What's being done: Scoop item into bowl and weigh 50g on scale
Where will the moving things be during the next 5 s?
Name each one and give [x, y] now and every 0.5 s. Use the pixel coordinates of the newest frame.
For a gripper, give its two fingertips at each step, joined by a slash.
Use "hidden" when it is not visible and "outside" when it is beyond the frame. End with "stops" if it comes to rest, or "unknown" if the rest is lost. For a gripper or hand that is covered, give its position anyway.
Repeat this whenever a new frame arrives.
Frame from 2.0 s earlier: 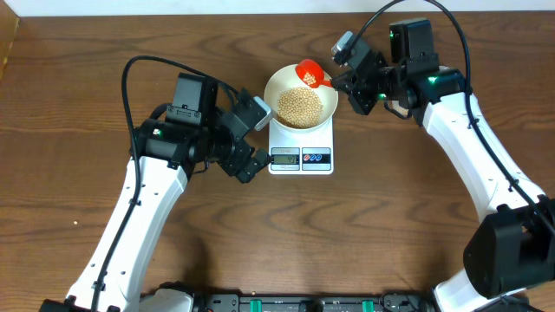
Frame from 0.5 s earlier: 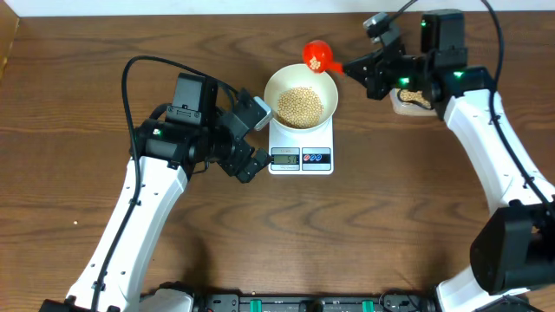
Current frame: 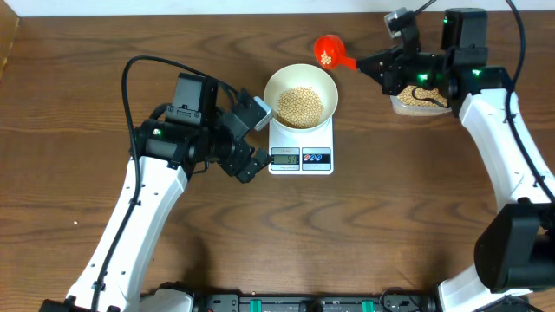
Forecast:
red measuring scoop: [336, 55] [408, 51] [431, 75] [432, 73] [432, 70] [379, 72] [308, 76] [307, 82] [307, 87] [309, 89] [311, 89]
robot's right gripper: [360, 63]/[360, 63] [434, 65]/[434, 65] [446, 83]/[446, 83] [450, 93]/[450, 93] [441, 87]/[441, 87] [398, 66]/[398, 66] [324, 88]/[324, 88] [322, 92]/[322, 92] stops

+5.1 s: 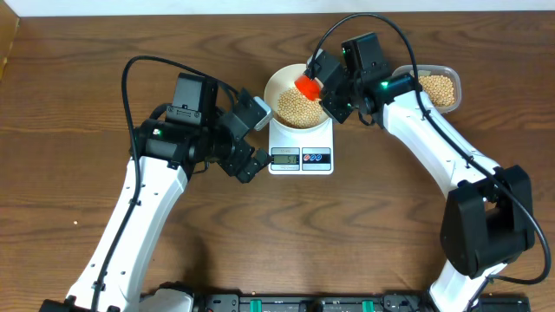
red measuring scoop: [311, 89] [307, 91] [304, 91] [313, 84] [317, 82] [310, 88] [305, 87] [306, 82] [351, 88] [370, 102] [386, 114]
robot's right gripper: [322, 95]/[322, 95] [317, 97]/[317, 97] [317, 95]/[317, 95] [327, 87]/[327, 87] [331, 87]/[331, 87] [321, 92]/[321, 92] [318, 92]/[318, 92] [326, 86]/[326, 86] [375, 92]/[375, 92] [407, 112]/[407, 112] [415, 120]/[415, 120]

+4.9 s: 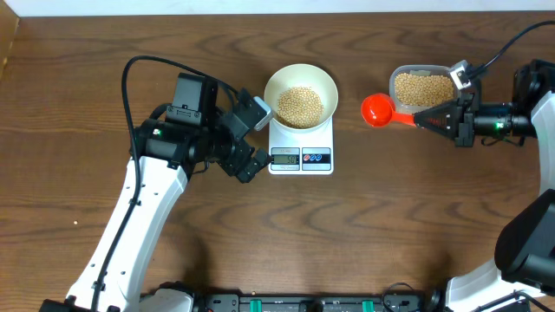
red measuring scoop: [386, 113] [396, 114] [424, 112] [447, 107] [452, 96] [442, 77] [428, 70] [434, 76] [441, 75] [454, 83] [441, 88]
robot's right gripper: [415, 119]/[415, 119] [424, 121]/[424, 121] [453, 121]/[453, 121] [474, 123]/[474, 123] [484, 108]/[484, 108] [464, 84]/[464, 84] [440, 77]/[440, 77] [440, 84]/[440, 84] [445, 83]/[445, 83] [467, 84]/[467, 84] [444, 91]/[455, 103]

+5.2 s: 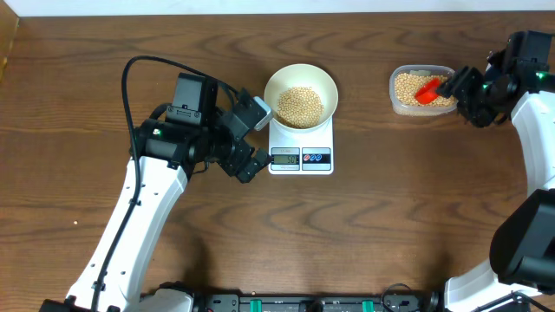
robot's right gripper: [439, 88]/[458, 107] [442, 95]/[467, 121] [444, 103]/[476, 130] [442, 100]/[474, 125] [457, 95]/[507, 101] [479, 142]/[546, 141] [481, 147]/[548, 146] [479, 99]/[544, 96] [442, 135]/[501, 129] [426, 166]/[480, 163] [424, 174]/[475, 173]

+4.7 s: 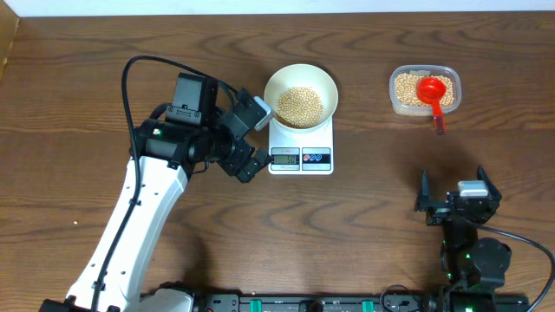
robot's left gripper: [240, 131]/[268, 161] [240, 131]/[268, 161] [240, 131]/[268, 161] [240, 131]/[268, 161] [240, 131]/[268, 161] [240, 131]/[268, 161] [240, 131]/[268, 161] [240, 131]/[268, 161] [221, 136]/[254, 168] [184, 133]/[226, 160] [137, 141]/[190, 150]

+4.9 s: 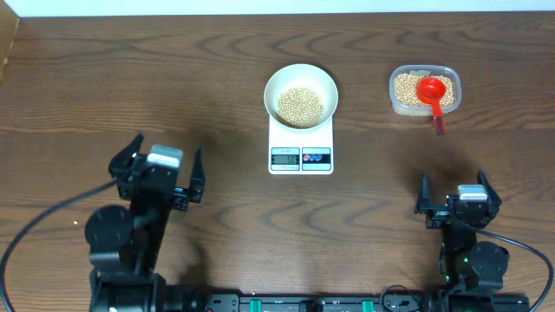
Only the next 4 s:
robot's left gripper: [145, 135]/[198, 148] [135, 164]/[186, 166] [147, 176]/[193, 178] stops

